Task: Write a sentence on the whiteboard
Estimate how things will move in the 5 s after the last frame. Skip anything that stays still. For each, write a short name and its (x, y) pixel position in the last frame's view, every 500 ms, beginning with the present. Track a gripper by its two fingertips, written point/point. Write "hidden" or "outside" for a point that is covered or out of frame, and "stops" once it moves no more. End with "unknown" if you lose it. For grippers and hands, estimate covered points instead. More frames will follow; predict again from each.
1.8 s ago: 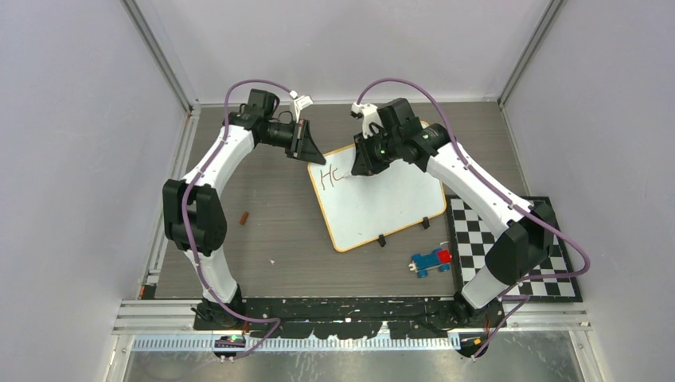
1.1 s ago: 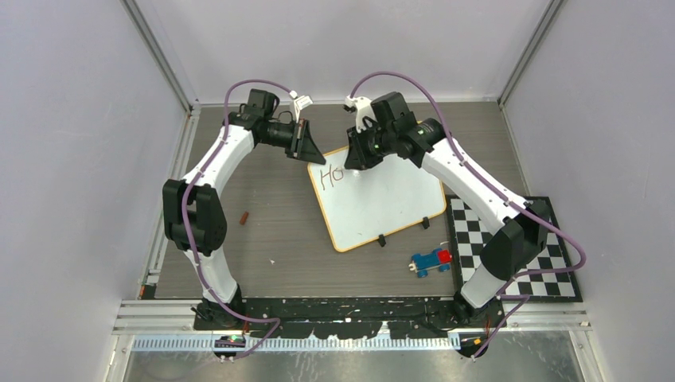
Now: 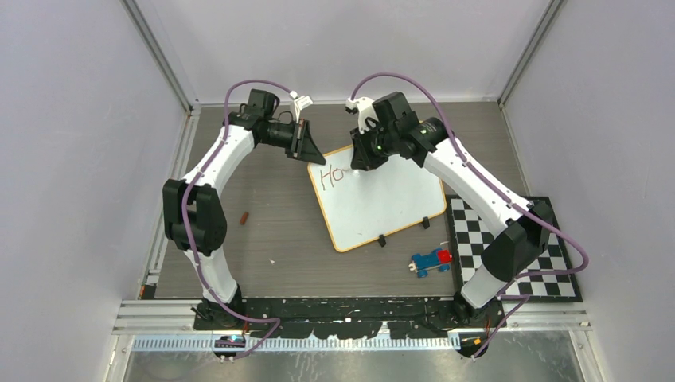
white marker pen: (354, 167) (357, 158) (358, 170) (358, 184) (358, 169) (358, 166) (362, 168) (361, 173) (361, 173) (365, 171) (368, 162)
robot's right gripper: (354, 165)/(356, 164) (357, 156)/(359, 154) (357, 168)/(359, 166) (356, 185)/(358, 184) (357, 165)/(359, 164) (357, 164)/(360, 163) (362, 163)/(364, 162) (360, 172)/(362, 171) (360, 172)/(363, 171) (364, 169)/(366, 168) (370, 158)/(372, 156)

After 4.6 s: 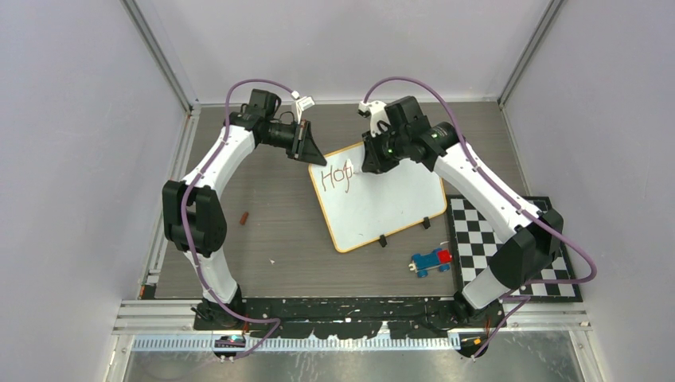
white marker pen: (366, 170) (369, 158) (365, 166) (369, 167) (373, 167) (378, 166) (384, 163) (387, 158) (386, 151) (383, 157) (383, 171)
robot's right gripper: (366, 168)/(368, 167) (368, 157)/(371, 156) (364, 165)/(367, 164) (369, 172)/(372, 170) (371, 167)/(373, 166) (386, 158)/(389, 157) (385, 161)/(388, 160) (388, 157)/(390, 156) (386, 149)/(388, 148) (380, 153)/(382, 151) (384, 168)/(386, 167)

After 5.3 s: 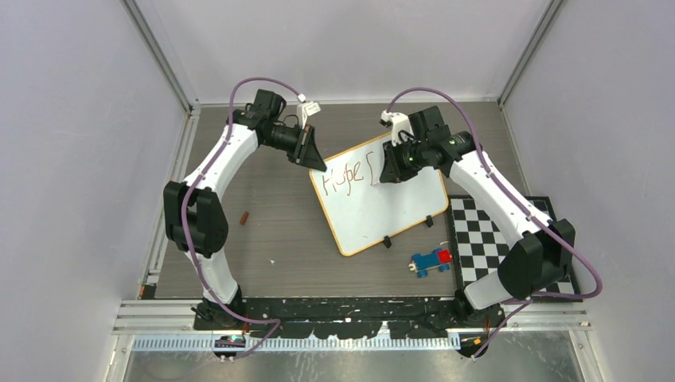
white marker pen: (384, 180) (381, 173) (380, 167) (387, 164) (388, 162) (389, 161) (393, 165) (390, 160) (391, 158) stops
robot's right gripper: (383, 179)/(385, 178) (378, 167)/(380, 166) (380, 165)/(382, 164) (386, 163)/(388, 162) (390, 159)/(392, 159) (387, 162)/(389, 161) (394, 166)/(396, 165) (389, 157)/(391, 156) (390, 157)/(392, 156) (395, 154)/(397, 153) (396, 154)/(398, 153)

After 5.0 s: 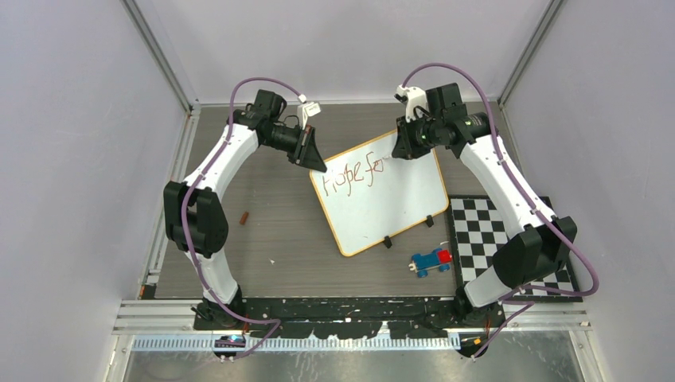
white marker pen: (395, 155) (399, 165) (401, 161) (399, 156) (392, 167) (381, 185) (365, 194) (357, 207) (354, 201) (353, 195) (356, 195)
robot's left gripper: (327, 169)/(327, 169) (326, 169)/(327, 169) (327, 169)/(327, 169) (327, 168)/(328, 168) (329, 160)/(331, 161) (311, 173)/(321, 177) (316, 173)/(325, 175) (323, 172)/(327, 173) stops
robot's right gripper: (395, 154)/(398, 153) (399, 167)/(401, 166) (399, 158)/(401, 157) (400, 154)/(402, 153) (393, 163)/(395, 162) (380, 187)/(382, 186) (363, 192)/(365, 191) (355, 207)/(357, 206) (352, 202)/(354, 200) (353, 191)/(355, 189) (358, 195)/(360, 193)

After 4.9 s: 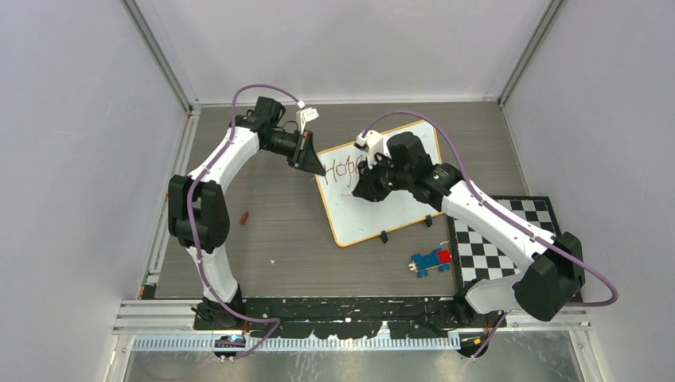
white marker pen: (355, 193) (358, 199) (350, 202) (350, 199) (348, 201) (349, 209) (351, 218) (349, 215) (350, 211) (355, 211) (355, 215)
robot's right gripper: (354, 192)/(356, 191) (356, 199)/(357, 197) (348, 202)/(350, 200) (348, 198)/(350, 196) (347, 198)/(349, 196) (348, 205)/(349, 203) (350, 218)/(351, 216) (348, 215)/(350, 212) (349, 210)/(351, 208) (353, 211)/(355, 208) (354, 218)/(356, 216)

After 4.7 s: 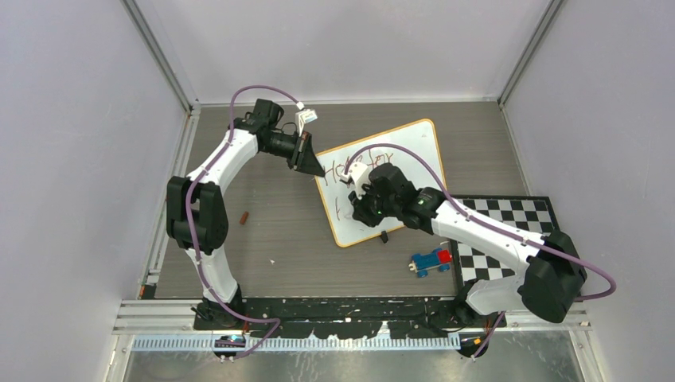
robot's right gripper: (355, 216)/(356, 214) (351, 213)/(353, 211) (350, 210)/(351, 208) (352, 208)/(354, 206) (355, 211)/(357, 209) (359, 213)/(360, 211) (362, 207)/(364, 205) (357, 205)/(359, 203) (359, 212)/(361, 210) (361, 209)/(363, 207) (362, 204)/(364, 202)

